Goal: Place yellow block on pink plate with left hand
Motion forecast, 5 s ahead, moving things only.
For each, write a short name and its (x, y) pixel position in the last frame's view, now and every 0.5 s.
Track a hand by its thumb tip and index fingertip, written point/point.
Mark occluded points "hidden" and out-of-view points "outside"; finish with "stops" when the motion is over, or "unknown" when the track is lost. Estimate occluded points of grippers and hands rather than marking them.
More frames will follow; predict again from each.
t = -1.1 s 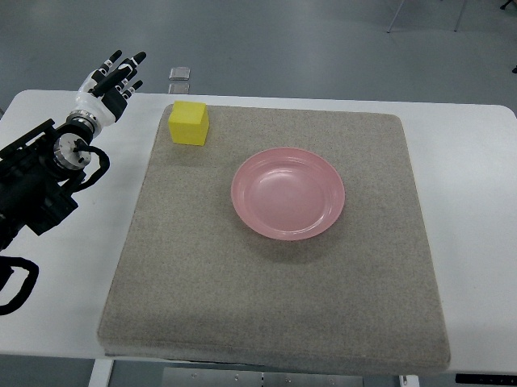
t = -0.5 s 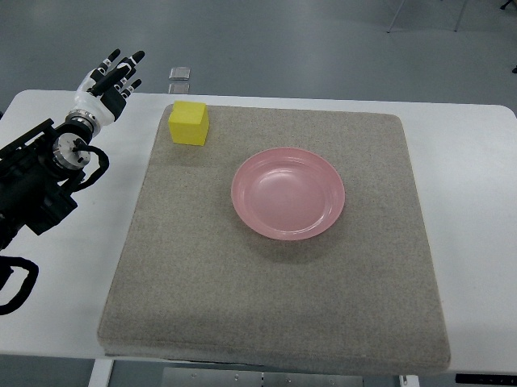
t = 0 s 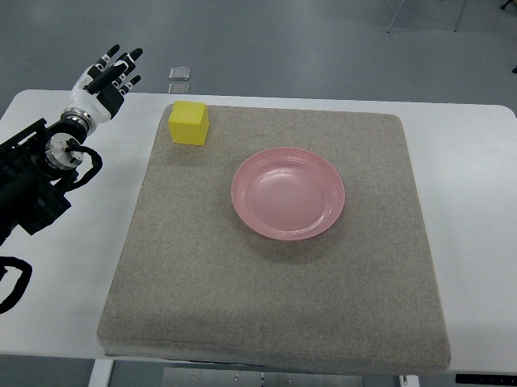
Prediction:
yellow block: (189, 123) (189, 123) (189, 123) (189, 123) (189, 123) (189, 123) (189, 123) (189, 124) (188, 125) (187, 126) (205, 117)
left robot hand: (141, 50)/(118, 46) (137, 49)/(114, 43) (152, 69)/(128, 50) (168, 93)/(154, 52) (181, 116)/(188, 59) (187, 129)/(205, 72) (189, 143)/(208, 90) (189, 142)/(208, 99) (187, 146)/(208, 106) (191, 137)/(206, 108) (209, 127)/(224, 98)

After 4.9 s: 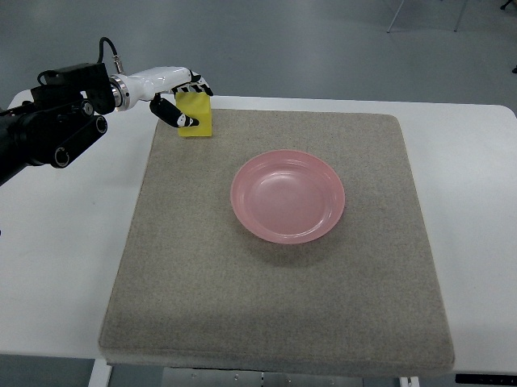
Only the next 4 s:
yellow block: (194, 114) (258, 132) (296, 177) (292, 187) (285, 191) stops
left robot hand: (198, 123)/(212, 95) (259, 142)/(281, 113) (293, 189)/(323, 162) (289, 198)/(319, 174) (282, 204)/(312, 178) (269, 200)/(317, 150) (235, 158)/(269, 106) (207, 119)/(212, 78) (180, 80)/(155, 51)

